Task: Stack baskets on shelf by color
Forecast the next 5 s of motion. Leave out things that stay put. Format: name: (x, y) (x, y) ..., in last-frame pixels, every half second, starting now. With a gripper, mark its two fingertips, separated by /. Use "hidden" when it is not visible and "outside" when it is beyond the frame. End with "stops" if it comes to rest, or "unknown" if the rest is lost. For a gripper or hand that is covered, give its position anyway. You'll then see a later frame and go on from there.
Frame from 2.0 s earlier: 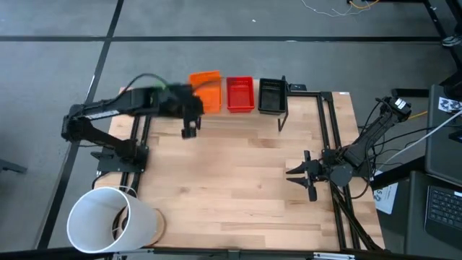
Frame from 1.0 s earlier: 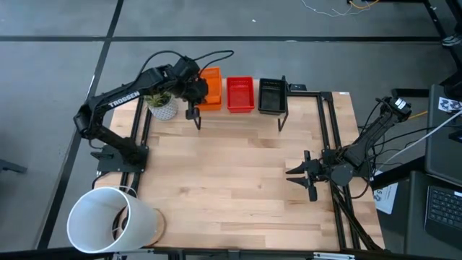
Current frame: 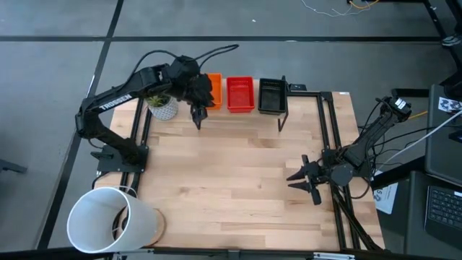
robot's left gripper: (215, 99)/(216, 105) (212, 119)/(212, 124) (207, 135)/(206, 141) (194, 146)/(193, 152) (189, 157)/(188, 162) stops
robot's right gripper: (288, 185)/(287, 180) (289, 189)/(288, 184) (284, 170)/(283, 166) (283, 165)/(283, 161) (283, 156)/(283, 152) (283, 155)/(283, 151) (283, 154)/(284, 150) (287, 149)/(287, 144) (288, 145)/(288, 141) stops

